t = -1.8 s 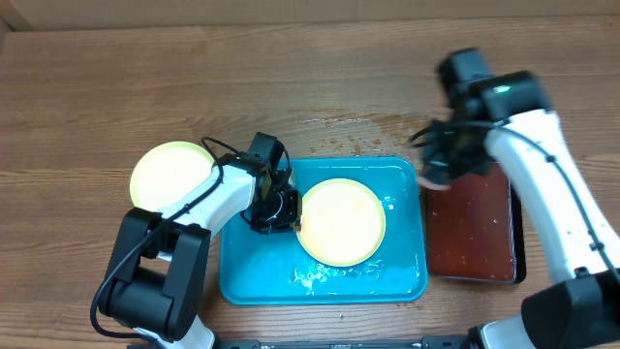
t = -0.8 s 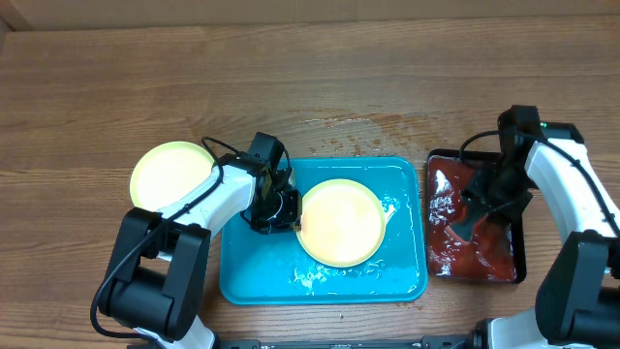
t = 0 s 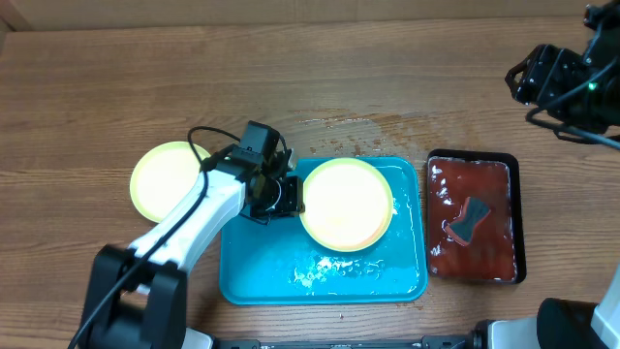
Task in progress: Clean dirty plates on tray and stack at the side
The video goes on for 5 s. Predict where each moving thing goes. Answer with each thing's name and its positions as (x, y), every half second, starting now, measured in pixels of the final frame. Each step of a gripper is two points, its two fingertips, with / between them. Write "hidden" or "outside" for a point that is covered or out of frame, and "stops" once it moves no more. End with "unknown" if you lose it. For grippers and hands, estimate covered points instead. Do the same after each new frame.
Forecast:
yellow plate: (347, 205) (378, 185) (425, 163) (448, 169) (470, 172) (479, 159) (477, 151) (481, 156) (479, 156) (463, 173) (394, 149)
robot's left gripper: (303, 209)/(303, 209) (330, 186)/(330, 186) (380, 157)/(380, 157) (418, 152)/(418, 152) (442, 156)/(442, 156) (458, 143)/(458, 143) (461, 125)/(461, 125) (467, 131)/(467, 131) (466, 131)/(466, 131) (449, 165)/(449, 165) (339, 107)/(339, 108)
robot's right gripper: (509, 78)/(551, 97) (466, 79)/(515, 90) (465, 101)/(534, 86) (476, 134)/(544, 104) (471, 142)/(536, 108) (471, 142)/(536, 108) (473, 145)/(539, 109) (473, 145)/(539, 109) (473, 145)/(539, 109) (473, 144)/(539, 109) (452, 112)/(514, 91)

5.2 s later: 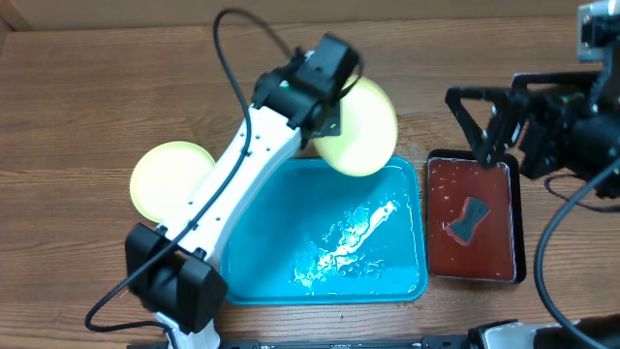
yellow plate: (355, 126) (253, 157) (201, 173) (181, 179) (173, 181) stops
robot's left gripper: (309, 122)/(310, 122) (210, 175)/(211, 175) (152, 216)/(152, 216) (145, 221)/(145, 220) (151, 222)/(167, 193) (154, 158)/(189, 135) (159, 134)/(209, 123) (152, 151)/(208, 142) (162, 178)/(216, 166) (167, 177)/(219, 163) (172, 176)/(223, 162)
robot's right gripper: (446, 92)/(509, 81) (429, 64)/(489, 67) (425, 63)/(485, 66) (425, 63)/(485, 66) (424, 64)/(485, 65) (441, 61)/(512, 56) (546, 177)/outside outside outside outside outside

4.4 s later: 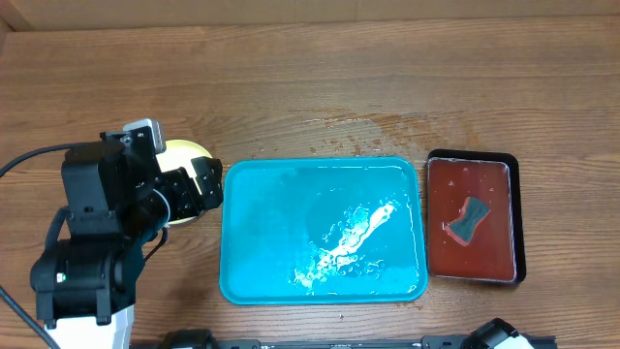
robot's left gripper: (166, 177)/(218, 164) (171, 176)/(222, 162) (178, 169)/(228, 158) (184, 157)/(234, 151) (184, 156)/(235, 153) (184, 155)/(236, 154) (184, 155)/(236, 154) (184, 155)/(236, 154) (186, 169)/(237, 165) (161, 94)/(221, 106) (119, 78)/(204, 108)
robot's right gripper: outside outside outside outside (535, 187)/(618, 199) (600, 284)/outside (592, 317)/outside stops

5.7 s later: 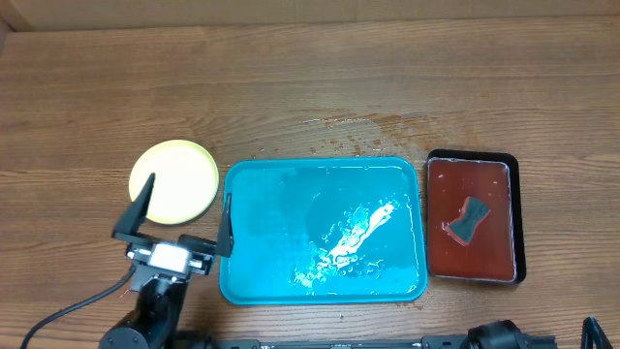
robot's left gripper: (158, 174)/(228, 193) (175, 190)/(241, 211) (177, 190)/(241, 208) (188, 194)/(241, 204) (191, 202)/(241, 209) stops
robot's right gripper: (592, 316)/outside (592, 316)/outside (592, 316)/outside (592, 316)/outside (592, 316)/outside (592, 316)/outside (592, 316)/outside (587, 303)/outside (574, 297)/outside (499, 228)/(570, 208) (476, 200)/(533, 178)

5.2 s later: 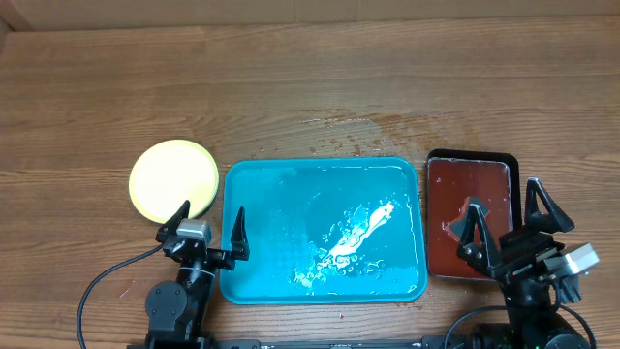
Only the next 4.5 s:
robot's right gripper: (475, 201)/(530, 179) (473, 205)/(527, 182) (453, 192)/(496, 185) (451, 195)/(492, 194) stops

